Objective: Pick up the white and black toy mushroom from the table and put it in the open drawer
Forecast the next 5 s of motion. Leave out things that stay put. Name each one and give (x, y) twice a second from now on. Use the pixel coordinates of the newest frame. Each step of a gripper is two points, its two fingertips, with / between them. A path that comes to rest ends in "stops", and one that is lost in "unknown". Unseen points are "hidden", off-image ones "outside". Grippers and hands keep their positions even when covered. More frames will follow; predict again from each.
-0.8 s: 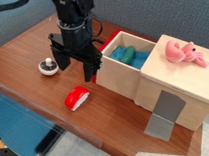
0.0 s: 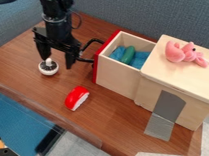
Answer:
white and black toy mushroom: (49, 67) (49, 67) (49, 67) (48, 67) (48, 67) (52, 67) stops
black robot gripper: (45, 60)/(69, 68) (36, 59)/(59, 68) (33, 59)/(53, 67) (38, 59)/(51, 65) (42, 60)/(49, 62) (58, 42)/(62, 44) (65, 40)/(75, 43) (54, 50)/(71, 56) (46, 59)/(68, 66) (47, 67)/(58, 69) (48, 68)/(55, 70)

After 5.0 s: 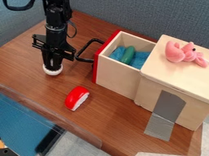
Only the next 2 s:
white and black toy mushroom: (53, 67) (78, 39) (122, 32) (127, 42) (131, 49)
black robot gripper: (48, 68)/(55, 70) (74, 39)/(81, 41) (118, 32)/(125, 33) (120, 38)/(134, 41) (121, 41)/(140, 46)

